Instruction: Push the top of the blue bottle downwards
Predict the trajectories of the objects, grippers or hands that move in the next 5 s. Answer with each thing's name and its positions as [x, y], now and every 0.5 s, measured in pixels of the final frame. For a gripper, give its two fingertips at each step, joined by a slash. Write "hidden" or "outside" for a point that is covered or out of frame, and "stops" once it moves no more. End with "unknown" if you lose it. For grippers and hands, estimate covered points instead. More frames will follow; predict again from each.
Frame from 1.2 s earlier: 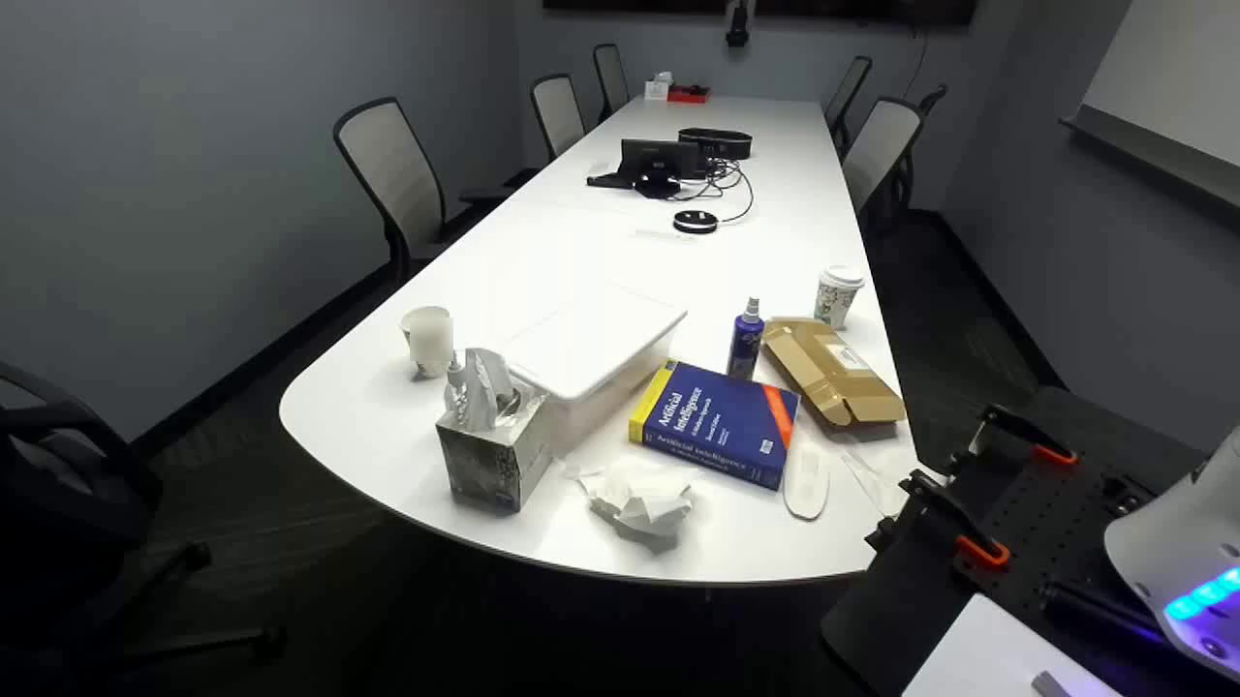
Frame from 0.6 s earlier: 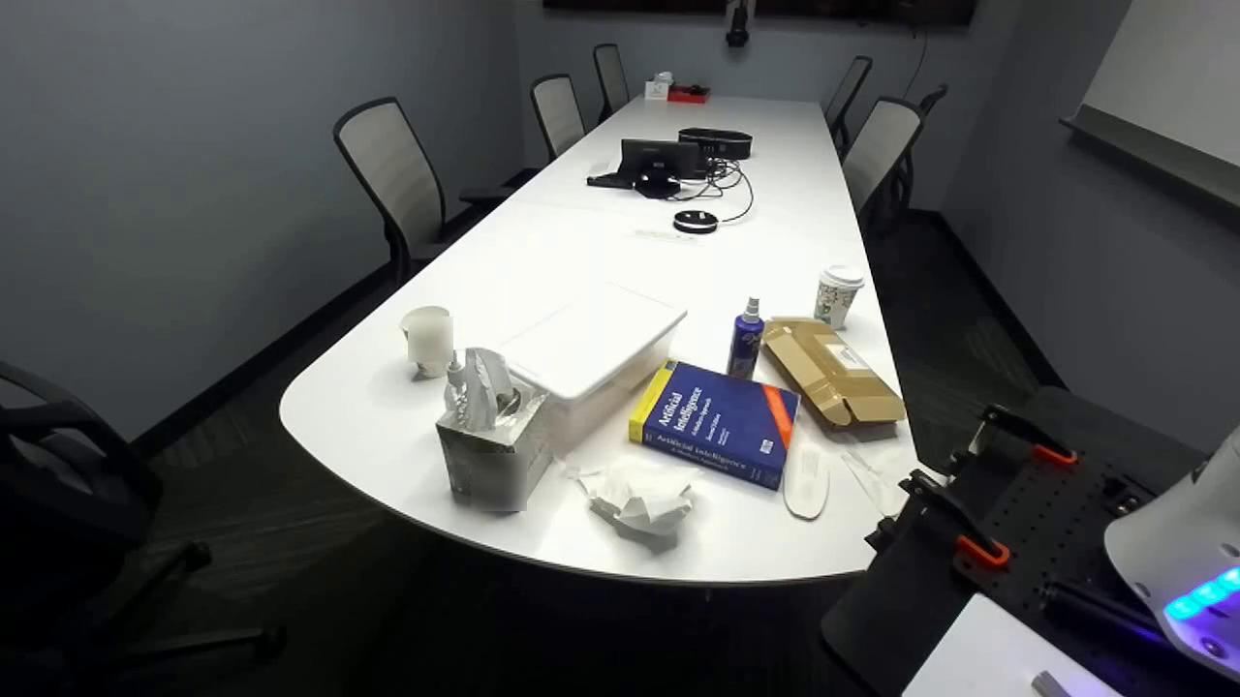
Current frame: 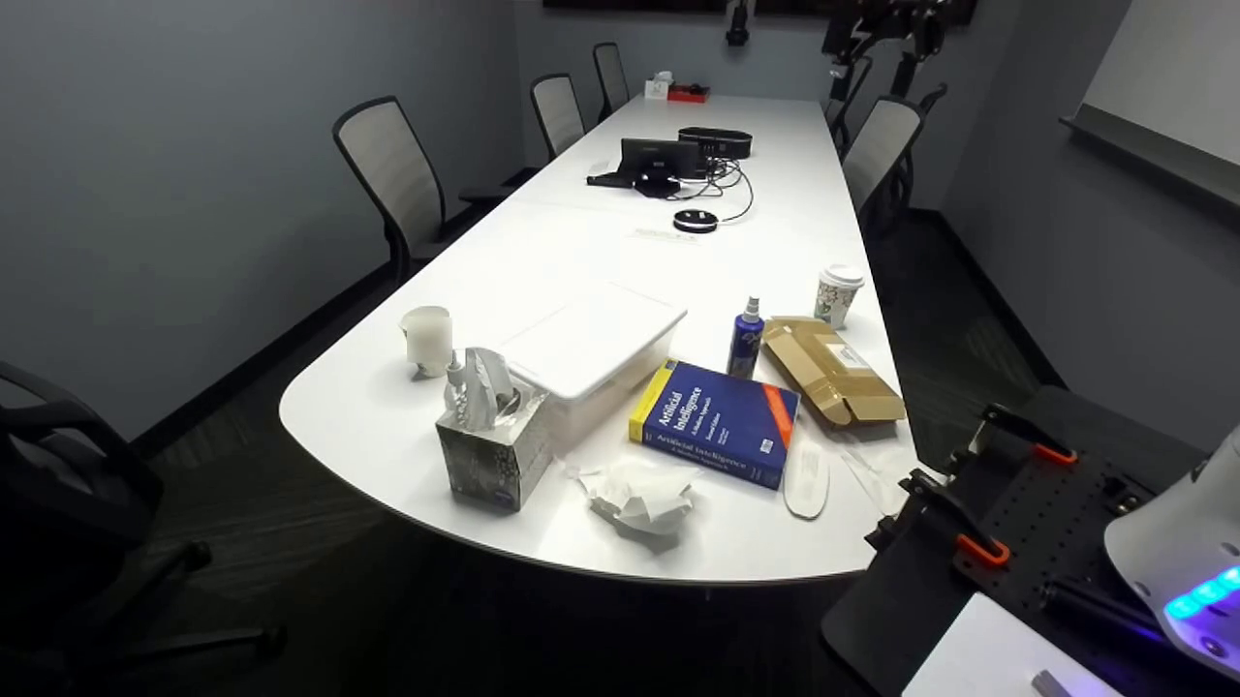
gripper: [891, 97]/[837, 101] [828, 158]/[777, 162] [796, 218]/[752, 221] [781, 262]/[767, 264] [767, 279]/[766, 279] [754, 286]/[754, 286] [753, 292]/[753, 292] stops

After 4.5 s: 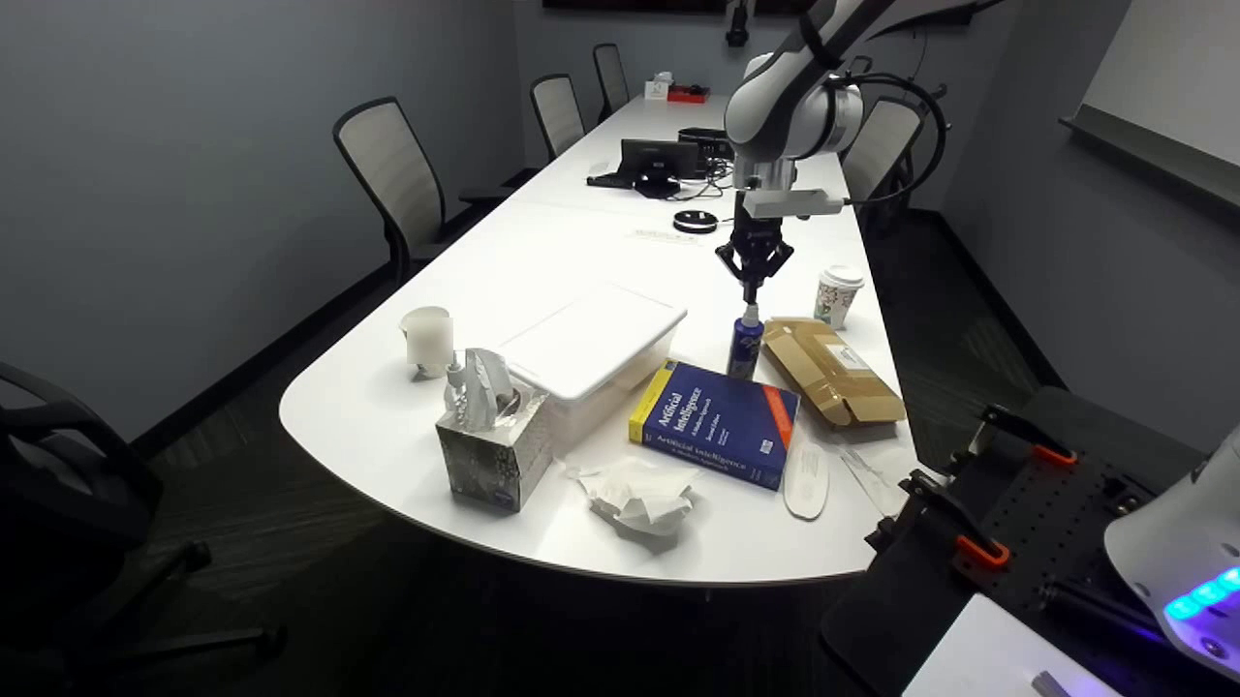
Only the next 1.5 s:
gripper: [750, 301]/[749, 301] [753, 299]/[753, 299] [753, 283]/[753, 283] [768, 243]/[755, 244]

